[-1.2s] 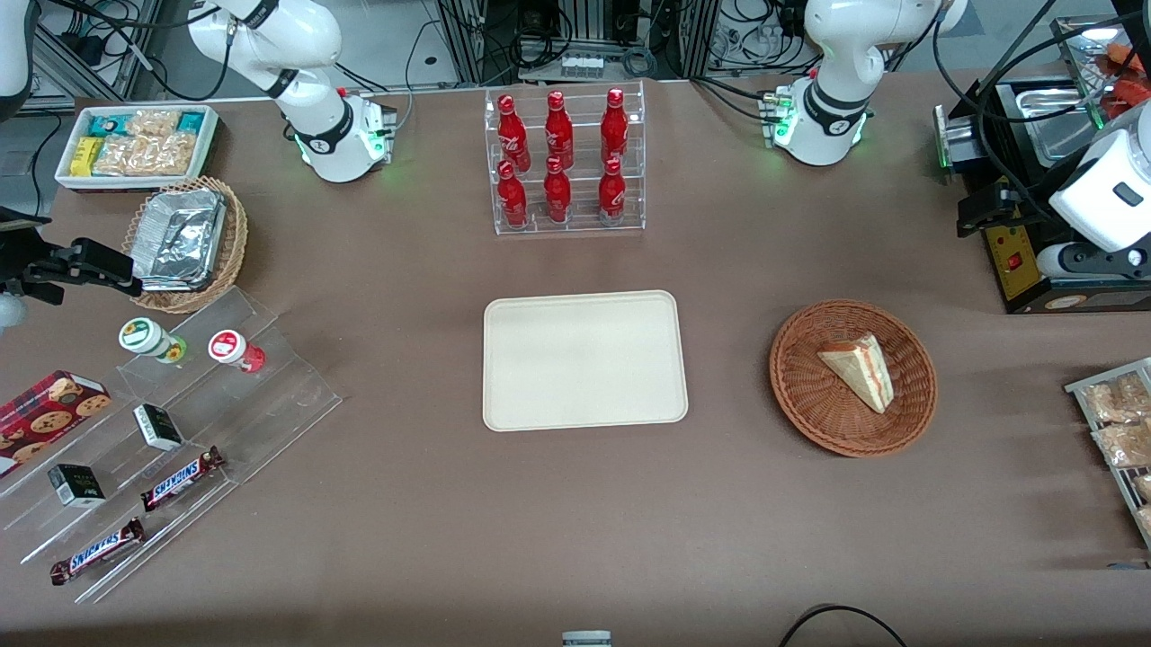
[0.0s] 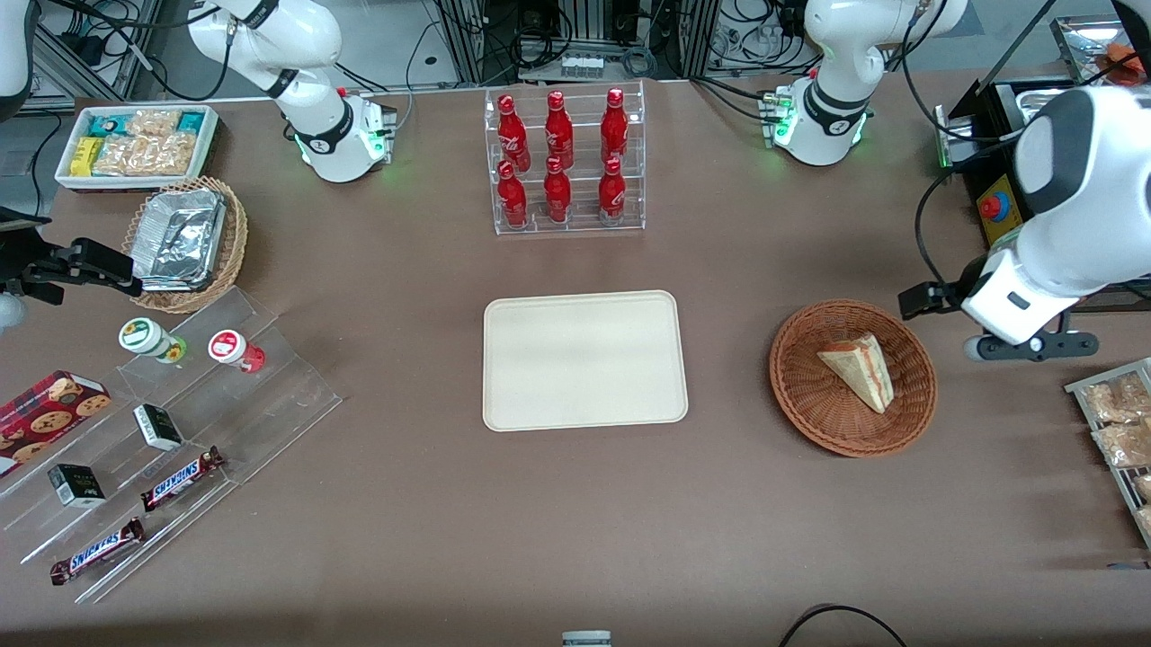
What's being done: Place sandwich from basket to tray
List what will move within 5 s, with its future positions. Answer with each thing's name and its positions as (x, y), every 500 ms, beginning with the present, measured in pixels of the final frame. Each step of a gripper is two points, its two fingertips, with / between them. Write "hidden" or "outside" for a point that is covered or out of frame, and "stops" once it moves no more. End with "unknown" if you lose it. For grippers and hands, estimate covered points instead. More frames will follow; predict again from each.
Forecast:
triangular sandwich: (861, 370) (861, 370) (861, 370) (861, 370) (861, 370) (861, 370) (861, 370) (864, 369) (852, 366) (780, 357) (684, 347)
gripper: (906, 314)/(970, 310) (881, 339)/(936, 329) (867, 354)/(915, 335) (862, 369)/(904, 342) (854, 368)/(894, 341) (849, 370)/(887, 344) (848, 368)/(875, 348) (861, 361)/(872, 353) (855, 352)/(862, 347) (775, 337)/(784, 334) (677, 321)/(686, 320)

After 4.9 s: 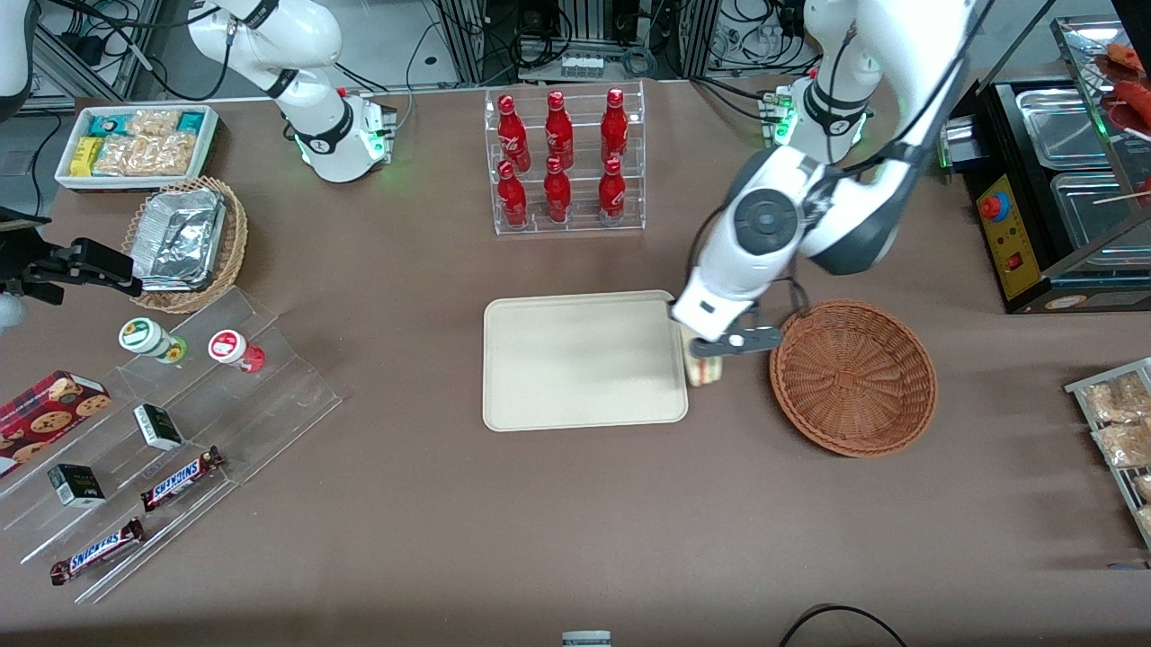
triangular sandwich: (701, 349) (620, 339) (598, 351) (590, 363) stops
gripper: (697, 323)/(705, 322) (614, 313)/(623, 313) (592, 336)/(601, 335) (586, 344)/(594, 343) (588, 345)/(597, 345) (572, 348)/(608, 346) (566, 353)/(616, 349) (592, 342)/(648, 336) (670, 363)/(730, 350) (747, 372)/(808, 355) (848, 325)/(915, 320)

